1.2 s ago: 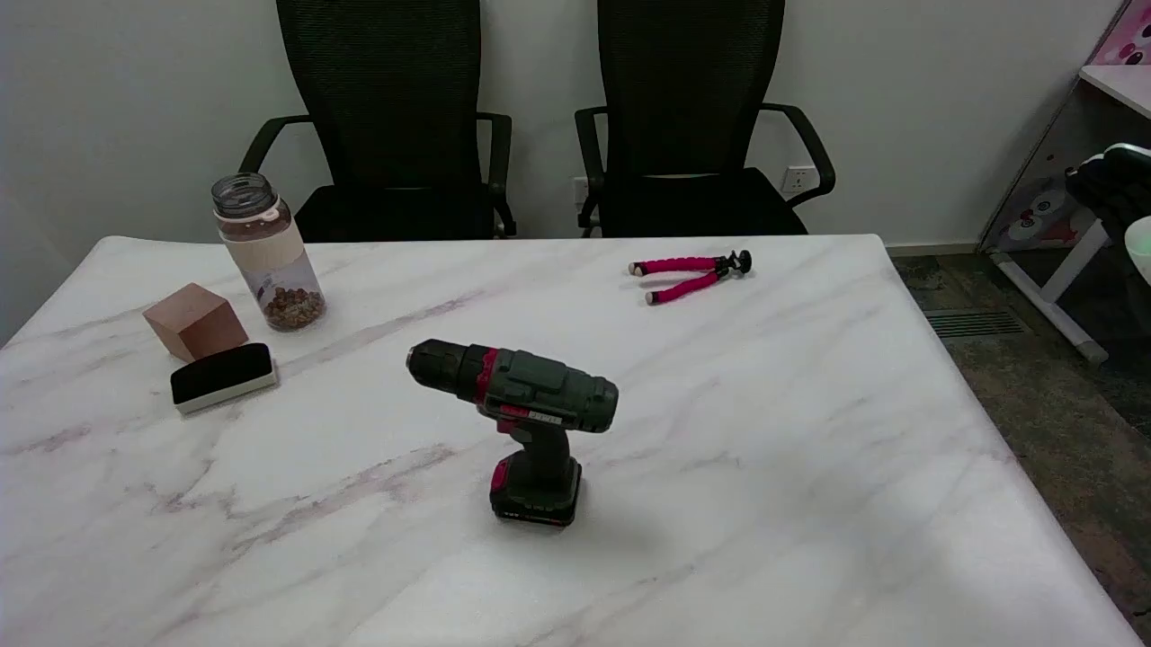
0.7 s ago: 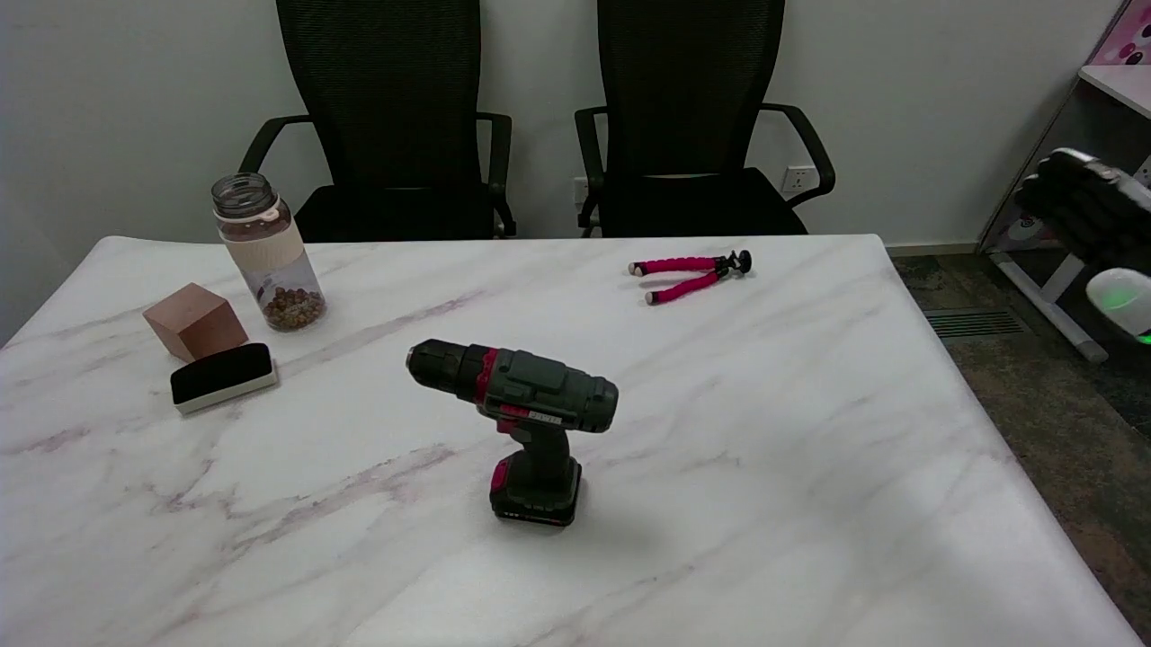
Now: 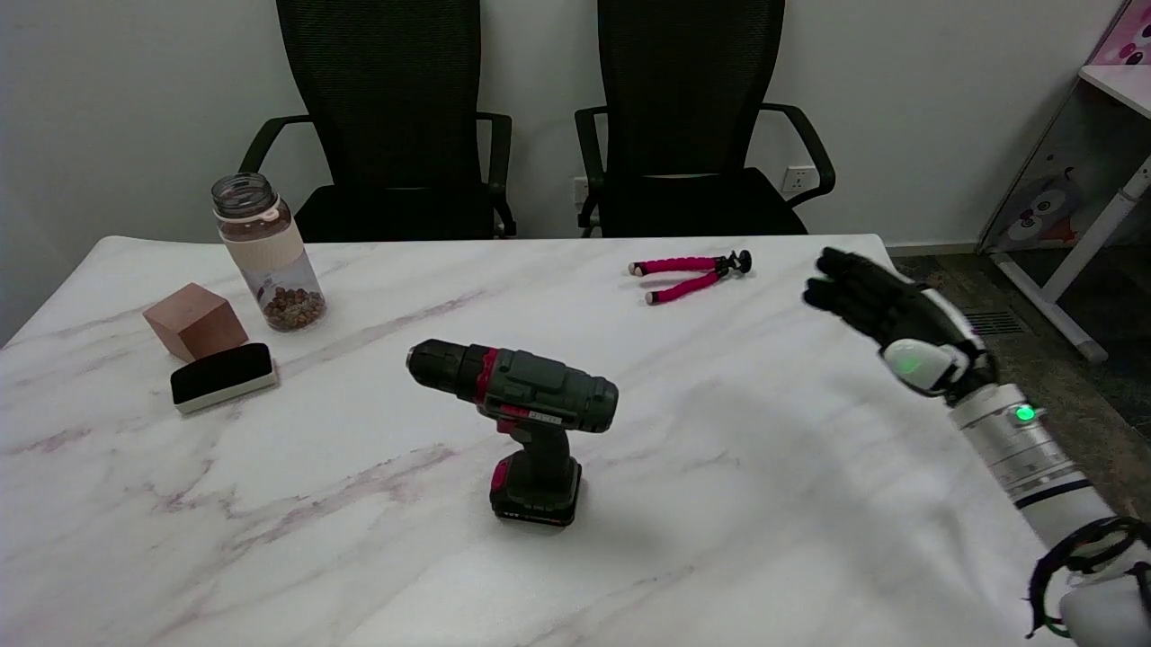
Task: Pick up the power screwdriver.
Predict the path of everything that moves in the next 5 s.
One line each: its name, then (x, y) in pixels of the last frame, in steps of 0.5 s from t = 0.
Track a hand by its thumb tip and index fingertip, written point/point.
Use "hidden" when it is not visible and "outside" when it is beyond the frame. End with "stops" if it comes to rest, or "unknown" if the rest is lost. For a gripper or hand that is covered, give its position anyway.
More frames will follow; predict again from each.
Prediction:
black and white five-fingered robot hand: (888, 352)/(825, 255) (778, 377)/(720, 284) (703, 412)/(642, 305) (681, 462)/(605, 313) (647, 493)/(578, 321) (609, 500)/(561, 325) (578, 500)/(547, 326) (562, 499)/(537, 327) (549, 500)/(523, 327) (535, 501)/(504, 332) (516, 492)/(490, 338)

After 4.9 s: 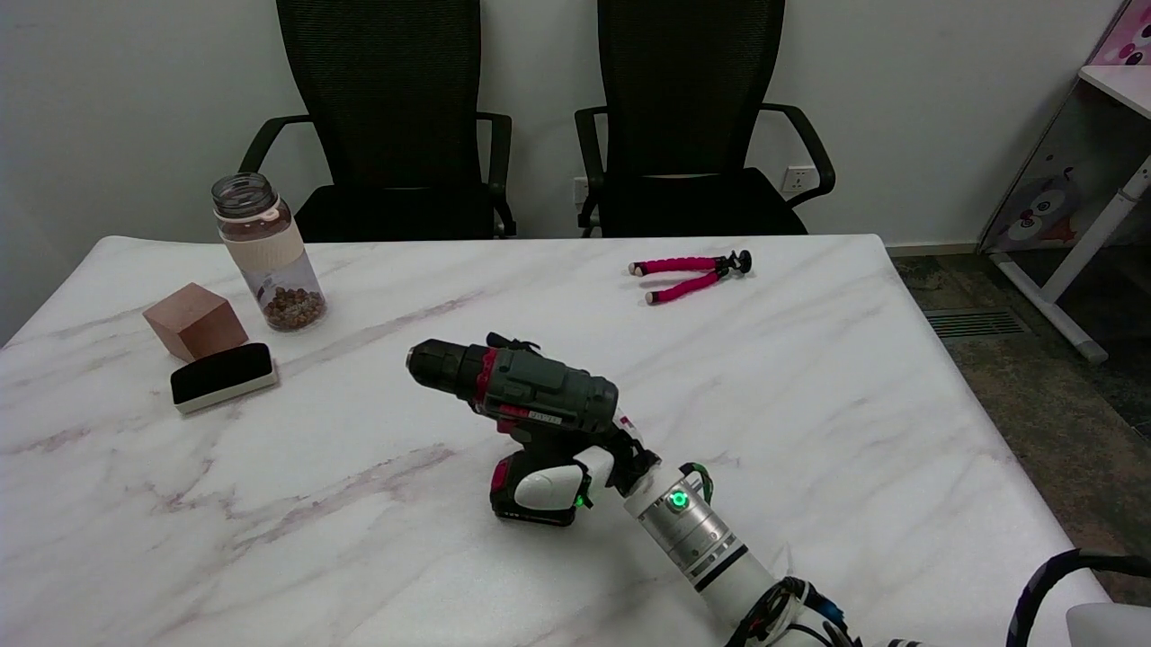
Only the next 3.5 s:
dark green and red power screwdriver: (522, 421) (523, 418) (526, 416) (533, 413) (539, 407) (543, 375) (546, 299) (549, 241)
black and white five-fingered robot hand: (520, 496)/(491, 338) (503, 474)/(485, 339) (491, 454)/(484, 348) (488, 439)/(490, 369) (486, 423)/(494, 379) (487, 388)/(498, 352) (489, 310)/(500, 277) (489, 250)/(500, 217)

